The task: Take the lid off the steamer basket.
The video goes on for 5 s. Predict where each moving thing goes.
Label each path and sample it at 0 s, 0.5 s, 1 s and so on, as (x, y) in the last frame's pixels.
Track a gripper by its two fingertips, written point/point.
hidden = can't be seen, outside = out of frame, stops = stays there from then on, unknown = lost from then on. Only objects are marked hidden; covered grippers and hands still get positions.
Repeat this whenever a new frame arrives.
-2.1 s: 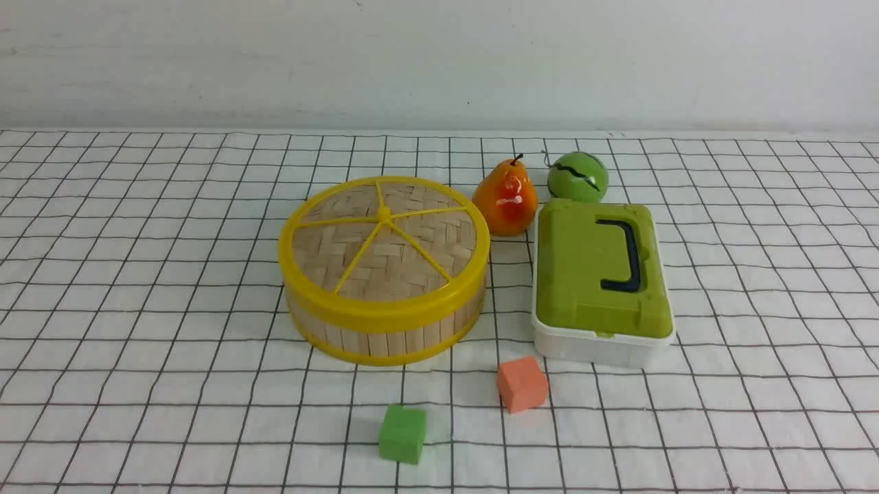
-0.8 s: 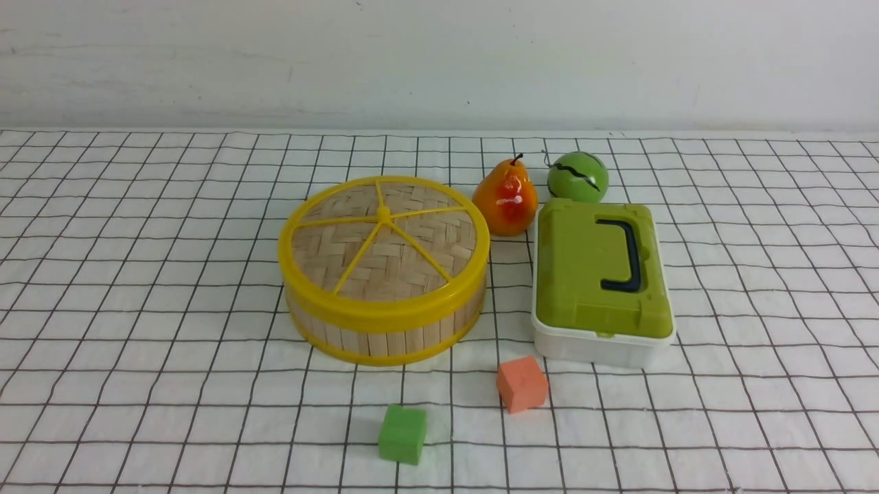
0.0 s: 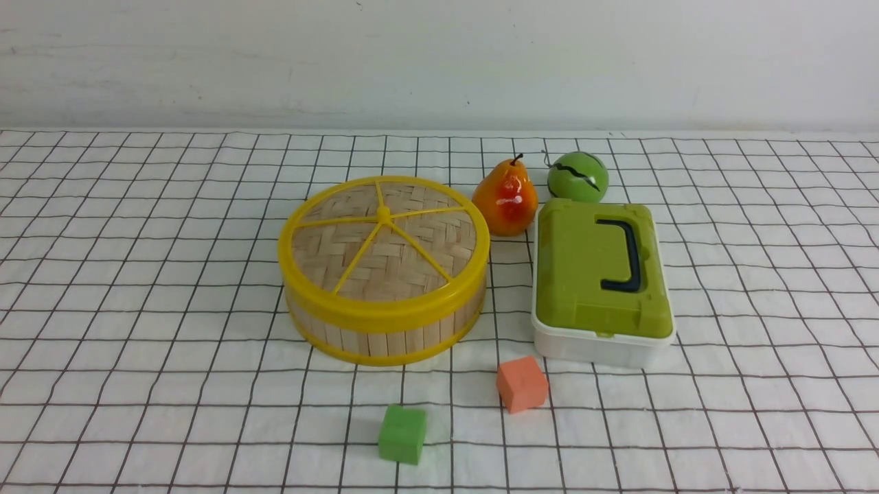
yellow-rimmed woven steamer lid: (385, 248) (385, 248) (385, 248) (385, 248) (385, 248) (385, 248) (385, 248) (364, 172) (214, 189) (132, 258) (166, 285)
robot's left gripper: outside outside outside (219, 318)/(219, 318) (380, 182)/(380, 182) (367, 184)/(398, 190) (380, 207)/(397, 210) (377, 159)/(387, 161) (173, 66)/(186, 68) (123, 248)/(134, 247) (125, 230)/(157, 226)

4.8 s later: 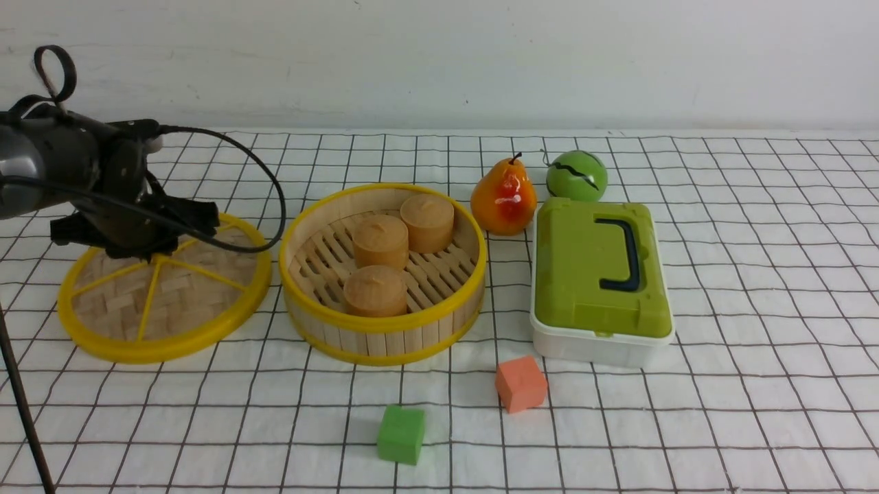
robot's left gripper: (153, 250)/(169, 248) (15, 43)/(18, 43) outside (102, 357)/(102, 357) outside outside outside stops

